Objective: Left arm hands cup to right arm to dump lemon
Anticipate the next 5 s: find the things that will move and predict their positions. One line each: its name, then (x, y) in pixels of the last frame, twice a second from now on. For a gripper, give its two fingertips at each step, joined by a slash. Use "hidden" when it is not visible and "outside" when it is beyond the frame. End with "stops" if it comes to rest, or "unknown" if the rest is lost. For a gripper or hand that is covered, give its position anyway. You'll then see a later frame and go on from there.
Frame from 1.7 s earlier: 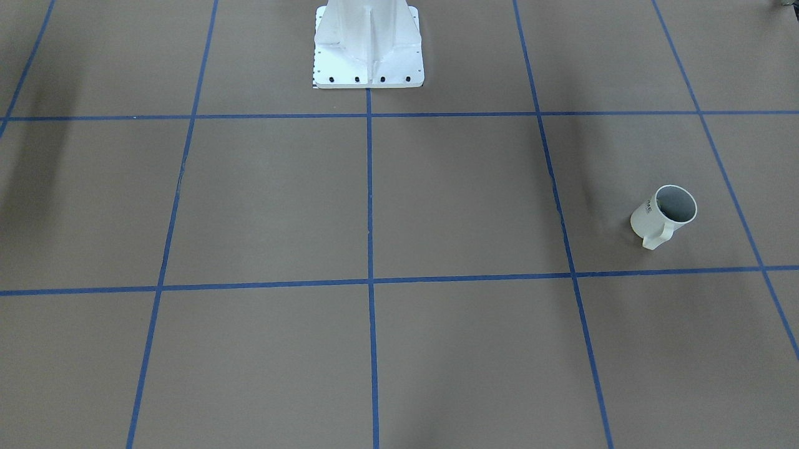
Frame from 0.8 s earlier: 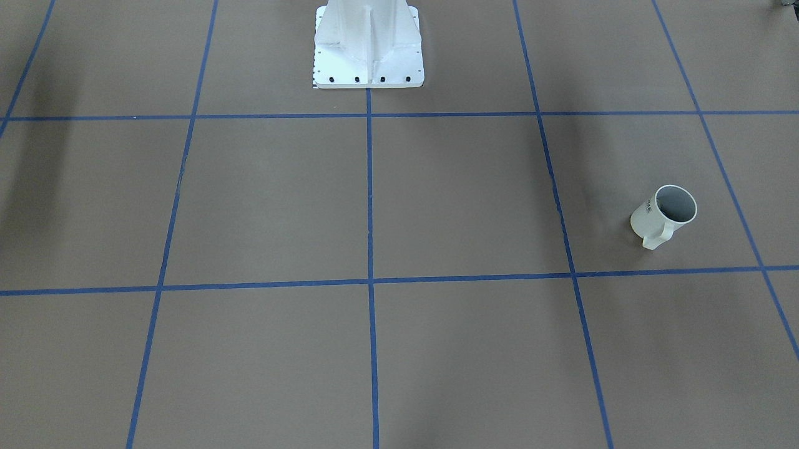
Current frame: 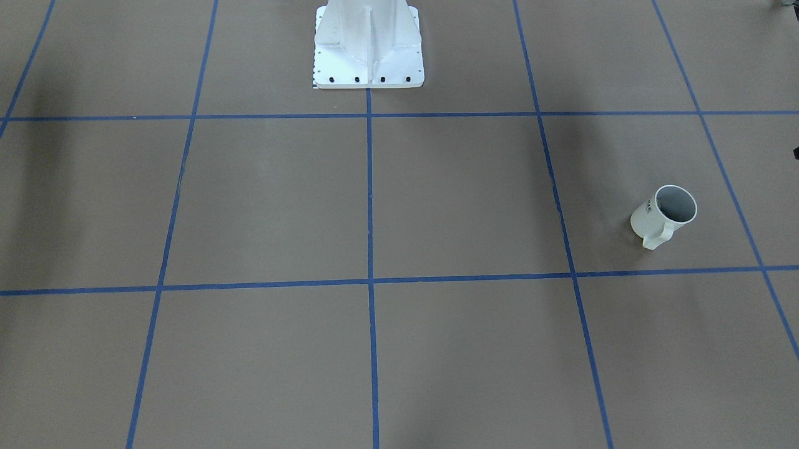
white HOME mug: (663, 216) (663, 216) (663, 216) (661, 210) (650, 212) (623, 227) (597, 242) (555, 249) (478, 235) (443, 224) (411, 210)
robot's left gripper: outside/(798, 156) (776, 185)/(733, 175) (728, 200)/(686, 198) (702, 202)/(671, 201) (684, 203)/(682, 203) (674, 209)/(672, 209) (642, 223)/(641, 224) (565, 224)/(564, 225) (489, 206)/(489, 208) (453, 197)/(453, 199) (412, 174)/(411, 176)
robot's right gripper: outside outside (50, 177)/outside (56, 178)/(4, 200) (57, 178)/(5, 200) (72, 185)/(20, 214) (120, 193)/(68, 233) (216, 205)/(164, 247) (302, 196)/(255, 230) (356, 174)/(311, 199) (370, 162)/(327, 183)

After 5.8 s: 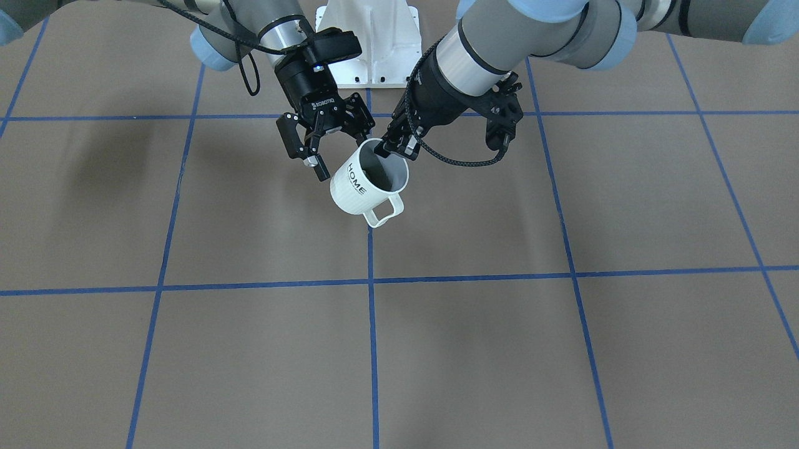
white HOME mug: (368, 181) (362, 172) (355, 163) (353, 158) (354, 156) (342, 168) (325, 184) (302, 203) (207, 219) (135, 201) (66, 178)
yellow-green lemon slices: hidden hidden hidden hidden hidden hidden hidden (294, 205) (205, 216) (128, 197) (52, 173)
robot's left gripper: (381, 152)/(380, 154) (370, 143)/(369, 145) (364, 135)/(364, 137) (362, 130)/(362, 132) (363, 123)/(358, 132) (417, 117)/(396, 155) (494, 161)/(470, 192) (573, 184)/(542, 195) (644, 206)/(607, 201) (694, 217)/(651, 209) (717, 216)/(671, 207)
robot's right gripper: (370, 162)/(328, 179) (369, 163)/(327, 180) (368, 164)/(326, 180) (368, 163)/(327, 180) (369, 163)/(332, 178) (364, 166)/(327, 181) (355, 176)/(315, 192) (322, 203)/(277, 227) (241, 214)/(190, 242) (170, 192)/(114, 216) (96, 168)/(39, 192)

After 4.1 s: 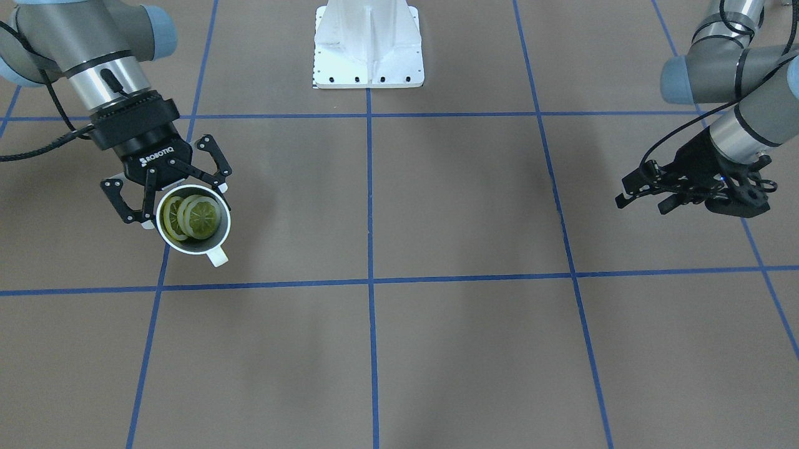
white HOME mug: (194, 221) (125, 198) (56, 174) (20, 162) hidden hidden hidden hidden hidden hidden hidden
yellow-green lemon slices: (192, 217) (117, 193) (41, 170) (1, 157) hidden hidden hidden hidden hidden hidden hidden
robot's left gripper: (654, 209)/(615, 204) (698, 218)/(654, 210) (718, 216)/(672, 207) (723, 212)/(677, 204) stops
robot's right gripper: (229, 213)/(177, 240) (160, 188)/(103, 211) (85, 166)/(28, 189) (11, 154)/outside outside outside outside outside outside outside outside

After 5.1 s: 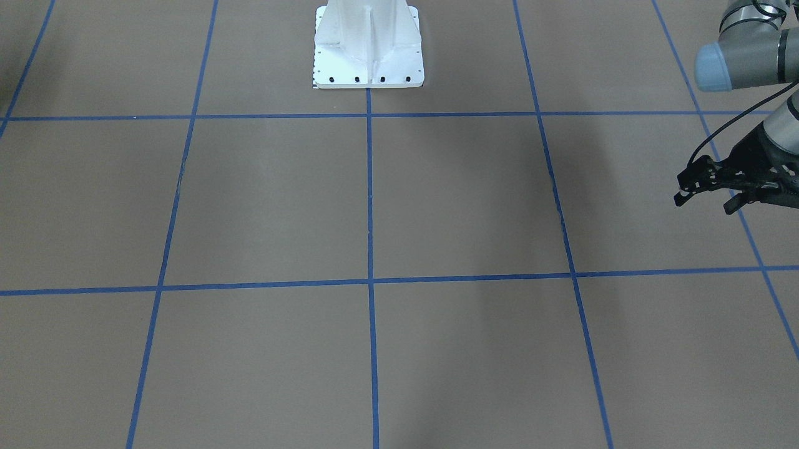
white HOME mug: hidden hidden hidden hidden hidden hidden hidden hidden (156, 287) (264, 264) (301, 251)
robot's left gripper: (724, 211)/(677, 203) (724, 211)/(677, 203) (723, 211)/(677, 203) (723, 211)/(677, 204) (723, 211)/(677, 204) (723, 211)/(677, 204) (722, 210)/(676, 203) (698, 208)/(653, 202) (600, 205)/(558, 201) (539, 200)/(497, 203) (486, 205)/(448, 225)
robot's right gripper: outside outside outside outside outside outside outside (37, 240)/outside (176, 271)/(124, 299) (288, 253)/(242, 281) (345, 239)/(300, 261)

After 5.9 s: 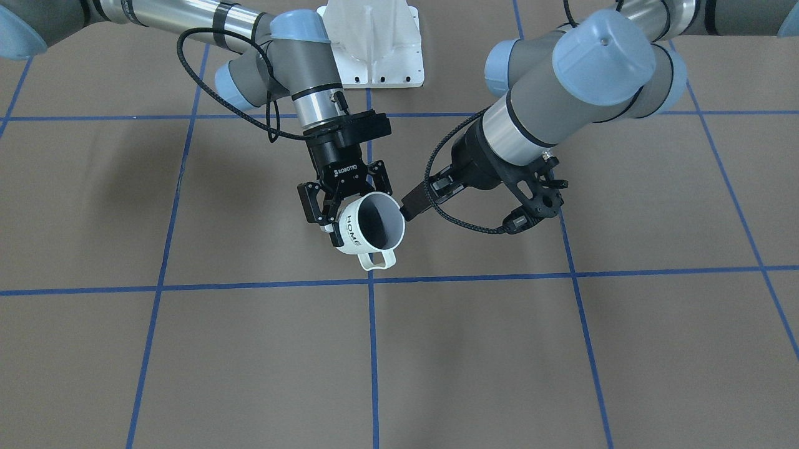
white HOME mug: (368, 227) (372, 223) (376, 218) (380, 214) (381, 213) (380, 213) (380, 213) (380, 212) (383, 217) (389, 223) (415, 226)
robot's left gripper: (446, 194)/(406, 215) (434, 194)/(401, 210) (423, 197)/(400, 207) (419, 196)/(399, 205) (411, 197)/(400, 201) (408, 197)/(401, 200) (406, 199)/(404, 200) (406, 199)/(404, 200) (406, 199)/(404, 200) (410, 206)/(408, 207) (432, 219)/(431, 220)
robot's right gripper: (380, 230)/(342, 247) (388, 224)/(348, 239) (392, 220)/(353, 235) (393, 219)/(355, 234) (394, 218)/(355, 233) (394, 218)/(355, 233) (393, 215)/(349, 232) (393, 209)/(350, 227) (397, 178)/(353, 196) (395, 138)/(348, 159) (374, 155)/(322, 183)

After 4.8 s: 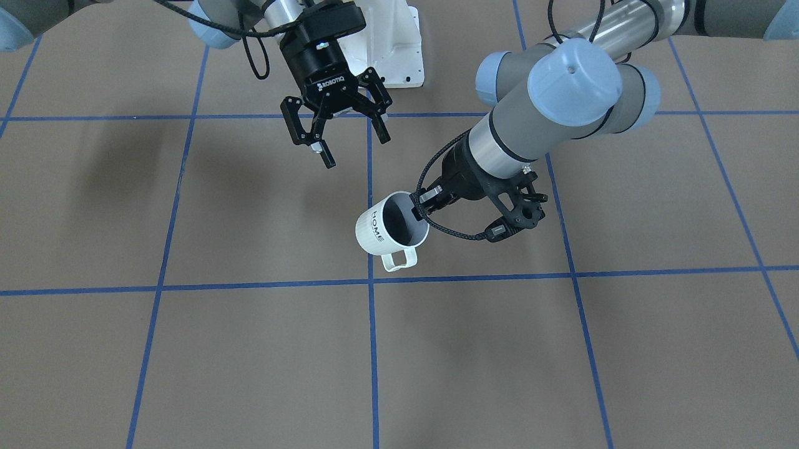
white HOME mug: (392, 227) (443, 226) (496, 224) (570, 214) (621, 208) (631, 210) stops
robot's left gripper: (419, 214)/(417, 215) (453, 221)/(452, 222) (523, 216)/(521, 217) (605, 206)/(603, 206) (655, 205)/(653, 205) (661, 211)/(658, 210) (699, 209)/(657, 203) (787, 202)/(738, 191) outside outside outside
robot's right gripper: (385, 143)/(335, 166) (343, 175)/(291, 204) (240, 212)/(184, 235) (135, 226)/(70, 241) (17, 238)/outside outside outside outside outside stops

